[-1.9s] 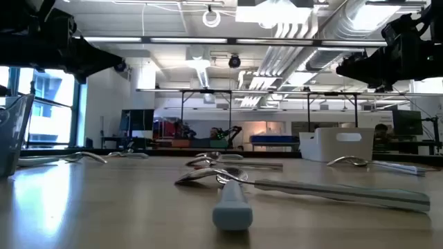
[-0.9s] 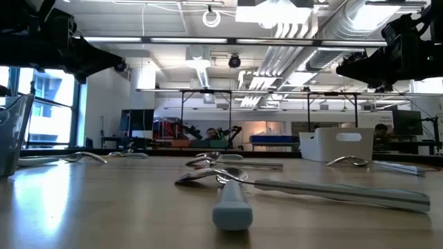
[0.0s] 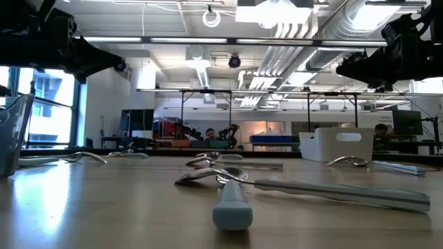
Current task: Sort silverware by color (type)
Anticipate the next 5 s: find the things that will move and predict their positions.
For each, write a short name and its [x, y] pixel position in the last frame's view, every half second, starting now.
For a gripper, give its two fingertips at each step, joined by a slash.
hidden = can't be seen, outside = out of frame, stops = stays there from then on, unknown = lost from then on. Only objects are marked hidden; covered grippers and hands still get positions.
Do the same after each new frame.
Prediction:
silver fork with pale handle: [377, 164] [377, 164] [377, 164] [377, 164] [377, 164] [377, 164] [378, 163] [375, 139] [399, 48] hidden hidden
robot's left gripper: [122, 61]/[122, 61] [122, 61]/[122, 61] [122, 61]/[122, 60] [122, 54]/[122, 54] [120, 51]/[120, 51] [121, 56]/[121, 56] stops
robot's right gripper: [337, 72]/[337, 72] [336, 67]/[336, 67] [343, 29]/[343, 29] [332, 83]/[332, 83] [369, 127]/[369, 127] [384, 157]/[383, 156] [384, 170]/[384, 169] [380, 149]/[380, 149] [383, 56]/[383, 56] outside outside

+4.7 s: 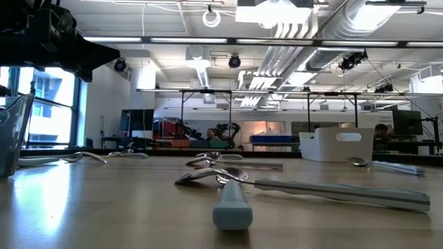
fork with striped white handle: [306, 190] [306, 190] [306, 190] [306, 190] [306, 190] [306, 190] [306, 190] [303, 188] [302, 174] [309, 143] [316, 112]
robot's left gripper: [119, 55]/[119, 55] [119, 55]/[119, 55] [119, 55]/[119, 54] [120, 55]/[120, 55] [116, 50]/[116, 50] [113, 53]/[113, 53] [114, 56]/[113, 56] [114, 56]/[113, 56] [114, 56]/[113, 56] [115, 64]/[115, 64] [116, 64]/[116, 64]
robot's right gripper: outside outside outside outside outside [257, 75]/[265, 88] [255, 161]/[273, 163] [271, 196]/[278, 193] [244, 145]/[245, 145] [296, 69]/[296, 69] [301, 85]/[302, 85]

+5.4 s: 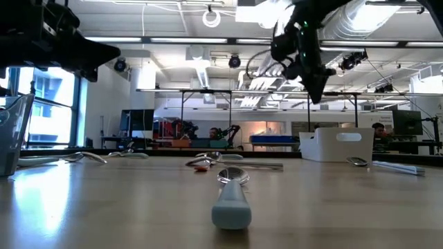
fork with striped white handle: [321, 102] [333, 127] hidden hidden hidden hidden hidden hidden hidden hidden hidden
robot's left gripper: [120, 54]/[119, 53] [120, 55]/[120, 55] [120, 58]/[119, 57] [120, 58]/[120, 58] [120, 58]/[120, 58] [120, 58]/[120, 58] [120, 60]/[120, 59] [120, 60]/[120, 59] [120, 56]/[120, 56] [130, 64]/[130, 64] [136, 96]/[136, 96]
robot's right gripper: [317, 105]/[318, 105] [329, 136]/[329, 136] [327, 143]/[328, 143] [327, 143]/[328, 143] [331, 135]/[334, 135] [349, 121]/[349, 121] [347, 131]/[347, 130] [343, 133]/[343, 133] [331, 108]/[331, 108] [290, 78]/[290, 78] [279, 64]/[279, 64]

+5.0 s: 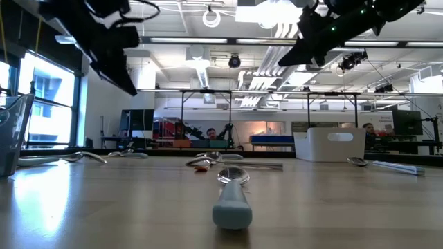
fork with gray handle: [127, 155] [127, 155] [127, 155] [124, 155] [122, 154] [119, 152] stops
robot's left gripper: [136, 96]/[136, 96] [141, 122]/[141, 122] [142, 140]/[137, 141] [142, 153]/[134, 156] [140, 153]/[132, 156] [137, 153]/[136, 153] [142, 138]/[142, 138] [127, 140]/[126, 143] [122, 146]/[122, 150] [119, 148]/[120, 151] [115, 152]/[115, 155]
robot's right gripper: [279, 64]/[279, 64] [275, 58]/[276, 59] [272, 52]/[274, 54] stops

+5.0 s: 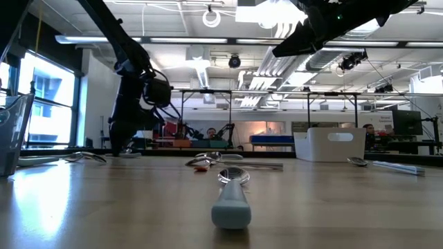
robot's left gripper: [115, 152]/[115, 155] [114, 152]/[113, 155] [114, 152]/[114, 155] [112, 152]/[112, 153] [121, 144]/[121, 144] [133, 144]/[134, 148] [131, 150]/[132, 154] [130, 151]/[131, 154] [129, 155]/[130, 158] [131, 147]/[131, 147] [134, 125]/[134, 125]

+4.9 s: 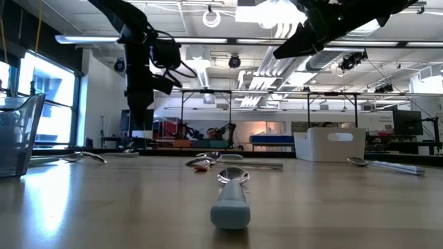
fork with gray handle: [113, 154] [113, 154] [112, 154] [111, 154] [109, 154] [109, 154] [107, 154] [102, 148] [101, 119] hidden hidden
robot's left gripper: [141, 126]/[141, 126] [124, 142]/[124, 144] [119, 153]/[119, 156] [117, 153]/[117, 154] [115, 146]/[115, 146] [117, 150]/[118, 153] [115, 155]/[116, 157] [113, 150]/[113, 150] [116, 117]/[116, 117] [60, 37]/[58, 36] outside

